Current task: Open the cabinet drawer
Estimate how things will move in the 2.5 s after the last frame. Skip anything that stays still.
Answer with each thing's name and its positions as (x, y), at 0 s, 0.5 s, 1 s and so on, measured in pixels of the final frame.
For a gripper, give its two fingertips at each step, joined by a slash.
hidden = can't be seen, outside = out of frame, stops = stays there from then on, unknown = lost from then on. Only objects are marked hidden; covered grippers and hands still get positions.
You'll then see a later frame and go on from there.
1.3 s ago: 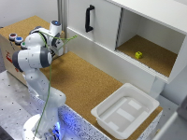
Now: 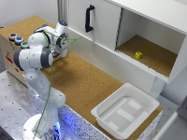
wooden drawer with black handle: (47, 56) (48, 57) (49, 58) (51, 59) (53, 60) (54, 61)
gripper: (57, 54)/(56, 53) (61, 56)/(59, 55) (63, 58)/(61, 56) (67, 60)/(66, 59) (71, 63)/(69, 61) (78, 68)/(74, 62)

